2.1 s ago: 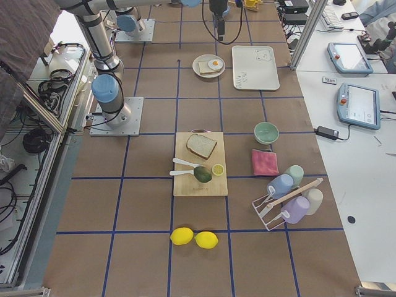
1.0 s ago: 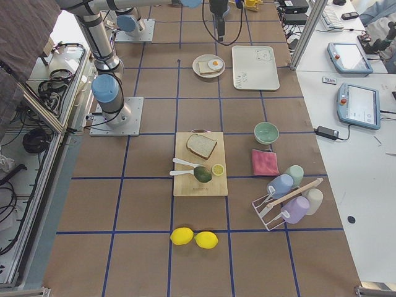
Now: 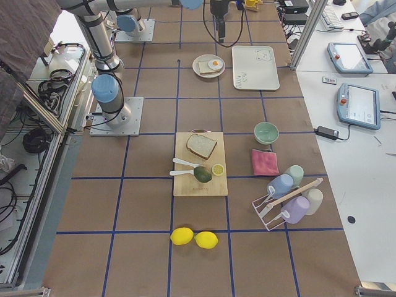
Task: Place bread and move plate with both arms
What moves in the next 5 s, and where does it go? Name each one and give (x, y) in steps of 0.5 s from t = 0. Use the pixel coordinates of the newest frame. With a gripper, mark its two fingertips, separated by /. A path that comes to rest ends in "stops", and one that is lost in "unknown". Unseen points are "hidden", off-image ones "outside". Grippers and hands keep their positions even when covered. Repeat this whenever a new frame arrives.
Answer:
loose bread slice: (201, 146) (201, 146) (201, 146) (201, 146) (201, 146) (201, 146) (201, 146) (201, 146) (203, 144) (205, 141) (209, 122)
robot's right gripper: (219, 31)/(221, 43) (217, 38)/(219, 49) (211, 70)/(212, 81) (207, 107)/(204, 118) (206, 127)/(202, 137) (203, 133)/(200, 142) (201, 136)/(199, 144) (200, 140)/(198, 144) (199, 142)/(198, 144) (200, 139)/(200, 140) (212, 121)/(212, 122)

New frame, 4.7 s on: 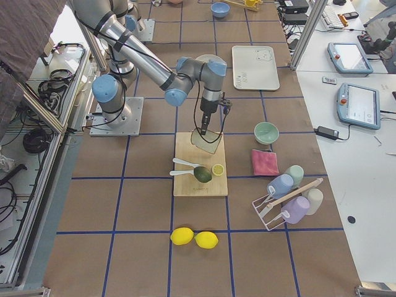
loose bread slice: (206, 140) (211, 112) (216, 83) (215, 69) (212, 62) (210, 58) (210, 60) stops
robot's right gripper: (203, 134)/(203, 136) (216, 112)/(216, 113) (218, 79)/(218, 80) (209, 55)/(209, 56) (206, 53)/(206, 53) (207, 55)/(207, 56) (207, 57)/(208, 58) (205, 56)/(206, 59) (207, 49)/(210, 54) (216, 44)/(220, 51) (218, 33)/(221, 43)

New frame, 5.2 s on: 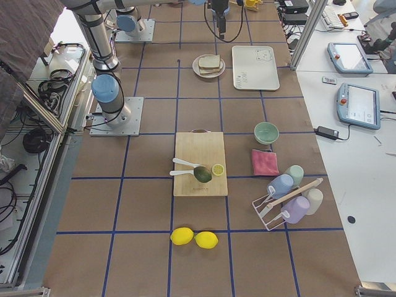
loose bread slice: (209, 62) (209, 62) (209, 62) (209, 62) (209, 62) (209, 62) (212, 60) (216, 57) (220, 54) (234, 56) (248, 57)
round cream plate: (209, 66) (209, 66) (209, 66) (209, 66) (209, 66) (209, 66) (211, 64) (215, 61) (220, 58) (234, 59) (248, 60)
robot's left gripper: (205, 2)/(209, 9) (205, 18)/(209, 25) (206, 29)/(209, 36) (208, 42)/(210, 48) (207, 51)/(208, 56) (206, 55)/(207, 59) (207, 57)/(207, 58) (211, 53)/(211, 53) (217, 46)/(217, 46) (234, 42)/(234, 42) (247, 48)/(247, 48)

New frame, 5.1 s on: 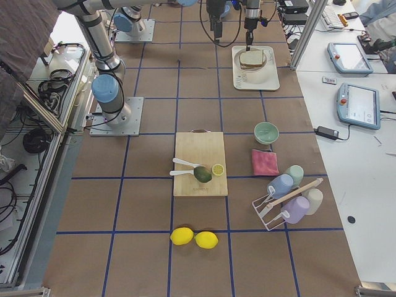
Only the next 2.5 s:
robot's left gripper: (248, 50)/(248, 50) (248, 54)/(248, 54) (247, 41)/(249, 45) (239, 13)/(241, 19) outside outside

